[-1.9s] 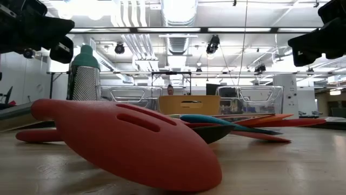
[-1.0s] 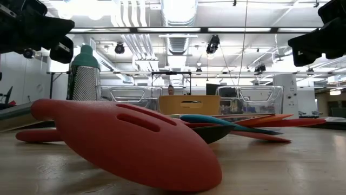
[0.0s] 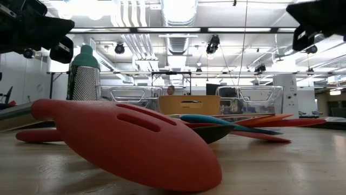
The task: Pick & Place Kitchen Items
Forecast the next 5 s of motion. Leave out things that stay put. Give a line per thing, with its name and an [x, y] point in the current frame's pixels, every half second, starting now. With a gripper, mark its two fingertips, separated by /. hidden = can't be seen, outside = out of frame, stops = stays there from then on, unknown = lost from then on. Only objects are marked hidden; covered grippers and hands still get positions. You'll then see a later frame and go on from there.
robot's right gripper: [285, 10]/[285, 10] [272, 13]/[272, 13] outside [162, 11]/[162, 17] [120, 68]/[123, 75] [127, 102]/[130, 103] [132, 109]/[133, 109] [131, 119]/[133, 118] [138, 127]/[139, 126] [141, 131]/[142, 129] [139, 126]/[140, 126]

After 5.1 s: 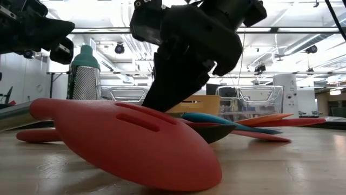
knife with pale green handle: [194, 114] [179, 89] [181, 65] [190, 65] [193, 81] [192, 92] hidden hidden hidden hidden hidden
robot's right gripper: [138, 123]/[139, 122] [131, 97]/[132, 98] [149, 64]/[152, 65] [164, 69]/[167, 70] [169, 82]/[173, 83] [169, 98]/[174, 98] [171, 101]/[174, 101] [166, 82]/[169, 81] [132, 54]/[138, 58] [92, 74]/[104, 79] [74, 119]/[87, 117]

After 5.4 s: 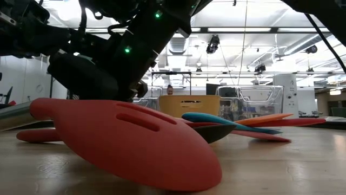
knife with cream handle: hidden hidden hidden hidden hidden [109, 97] [131, 74] [164, 62] [182, 51] [200, 45] [188, 53]
robot's right gripper: [78, 128]/[89, 124] [80, 122]/[90, 118] [84, 138]/[97, 131] [84, 135]/[91, 132] [87, 133]/[90, 131] [95, 101]/[98, 101] [122, 80]/[124, 79] [161, 65]/[162, 64] [176, 54]/[177, 52] [194, 48]/[196, 47] [178, 55]/[180, 55]

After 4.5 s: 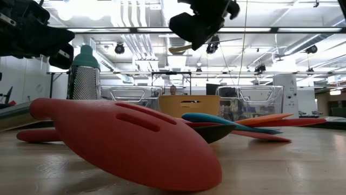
knife with cream handle: [200, 45] [188, 53] [192, 76] [192, 81] [189, 91] [186, 97] hidden hidden hidden hidden hidden
robot's left gripper: [73, 41]/[73, 41] [73, 42]/[72, 42] [72, 45]/[72, 45] [72, 45]/[72, 45] [72, 45]/[72, 45] [72, 45]/[72, 45] [72, 45]/[72, 45] [72, 45]/[72, 45] [72, 47]/[72, 46] [72, 50]/[72, 50] [72, 52]/[71, 52]
robot's right gripper: [194, 48]/[196, 47] [178, 55]/[180, 55] [185, 77]/[187, 77] [183, 87]/[186, 88] [182, 92]/[186, 93] [173, 94]/[176, 94] [152, 75]/[152, 75] [165, 85]/[163, 85] [168, 92]/[163, 92] [173, 126]/[162, 120] [170, 130]/[161, 125]

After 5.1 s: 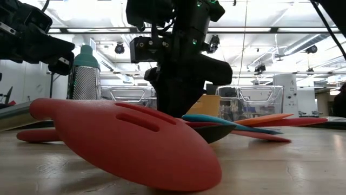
knife with cream handle: hidden hidden hidden [139, 86] [147, 63] [174, 72] [190, 80] hidden hidden hidden hidden
robot's right gripper: [170, 130]/[162, 126] [168, 129]/[166, 128] [162, 115]/[160, 115] [150, 88]/[149, 89] [153, 65]/[154, 66] [179, 73]/[179, 72] [186, 82]/[188, 81] [187, 102]/[190, 101] [182, 102]/[188, 99] [177, 88]/[175, 84] [171, 84]/[163, 85]

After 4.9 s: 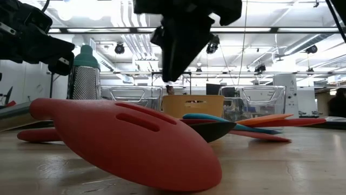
knife with reddish-brown handle: hidden hidden hidden hidden hidden [173, 68] [187, 64] [195, 83] hidden hidden hidden
robot's right gripper: [174, 81]/[167, 82] [180, 104]/[172, 103] [189, 132]/[176, 128] [182, 130]/[178, 129] [174, 115]/[172, 114] [170, 65]/[170, 64] [187, 63]/[188, 62] [188, 96]/[190, 95] [188, 103]/[192, 102] [180, 89]/[183, 86] [206, 84]/[201, 83]

